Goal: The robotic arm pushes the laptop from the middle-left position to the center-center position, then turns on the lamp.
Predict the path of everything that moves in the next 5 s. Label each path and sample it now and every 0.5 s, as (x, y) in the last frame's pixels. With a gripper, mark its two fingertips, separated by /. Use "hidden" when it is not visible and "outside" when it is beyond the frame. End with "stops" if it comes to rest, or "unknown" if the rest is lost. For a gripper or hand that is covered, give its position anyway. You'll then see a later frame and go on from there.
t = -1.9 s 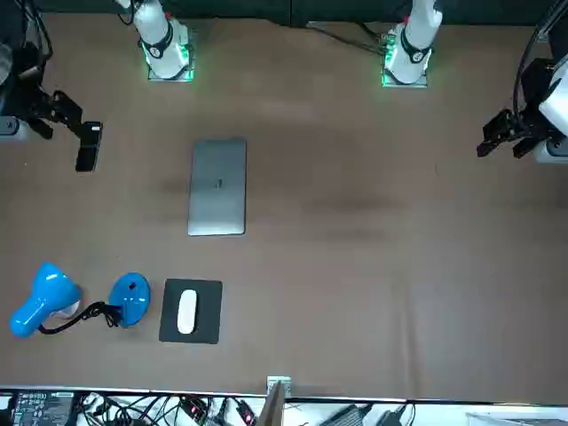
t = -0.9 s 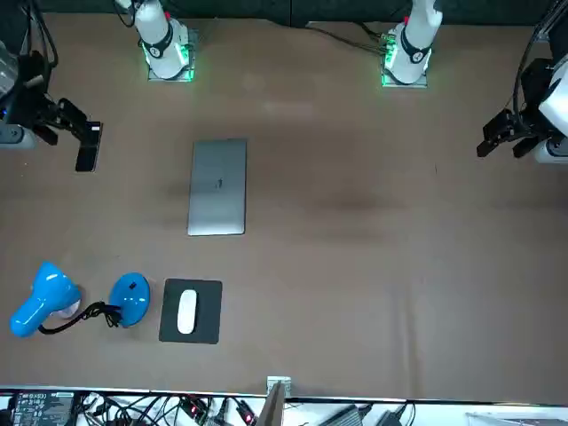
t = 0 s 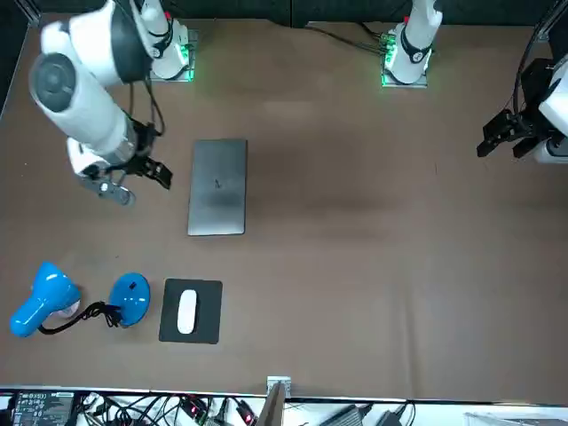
closed silver laptop: (218, 186) (218, 186) (218, 186) (218, 186) (218, 186) (217, 186) (215, 186) (210, 186) (201, 186) (193, 185) (184, 185)
left gripper: (158, 184)/(169, 187) (203, 204)/(209, 204) (227, 214)/(231, 213) (236, 213)/(240, 213) (239, 211)/(243, 211) (239, 210)/(242, 210) (238, 209)/(242, 209) (233, 209)/(236, 209) (222, 211)/(225, 211) (213, 212)/(216, 212) (204, 212)/(207, 212)

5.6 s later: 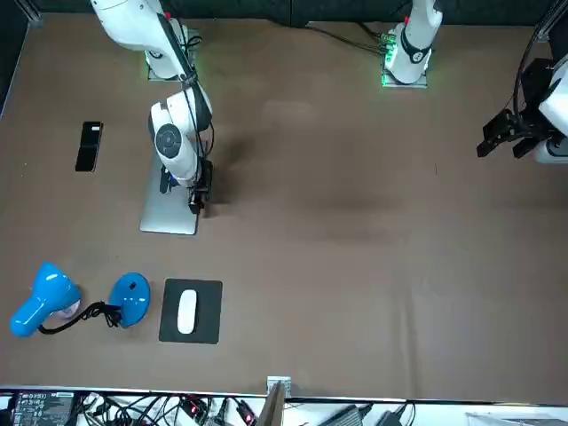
closed silver laptop: (175, 185) (167, 184) (161, 184) stops
left gripper: (193, 213)/(197, 213) (185, 214)/(189, 214) (180, 213)/(183, 213) (178, 211)/(182, 211) (183, 221)/(187, 220) (179, 236)/(184, 235) (170, 250)/(173, 249) (161, 261)/(164, 259) (153, 271)/(157, 269) (146, 280)/(149, 278) (139, 286)/(143, 284)

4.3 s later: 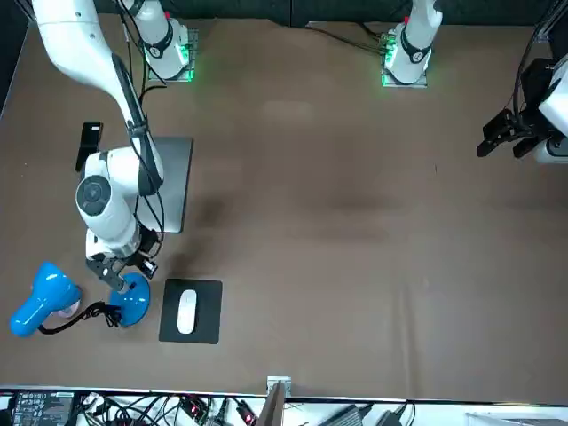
left gripper: (148, 278)/(152, 275) (140, 286)/(144, 283) (138, 287)/(141, 285) (137, 289)/(140, 286) (137, 290)/(140, 287) (136, 291)/(139, 288) (142, 290)/(146, 287) (150, 289)/(153, 286) (159, 275)/(163, 272) (158, 258)/(162, 255) (122, 235)/(134, 234)

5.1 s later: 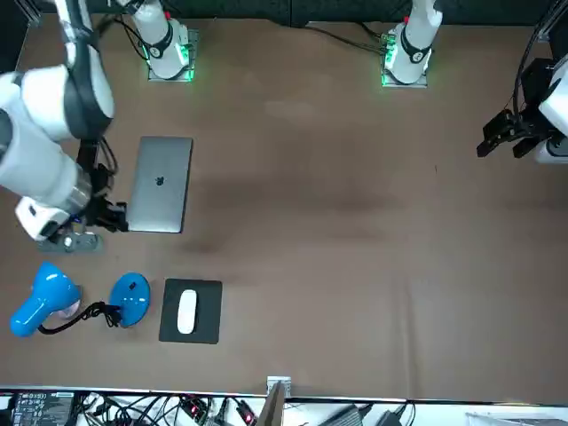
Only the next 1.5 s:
left gripper: (113, 231)/(127, 230) (82, 205)/(114, 202) (62, 168)/(98, 166) (54, 150)/(90, 148)

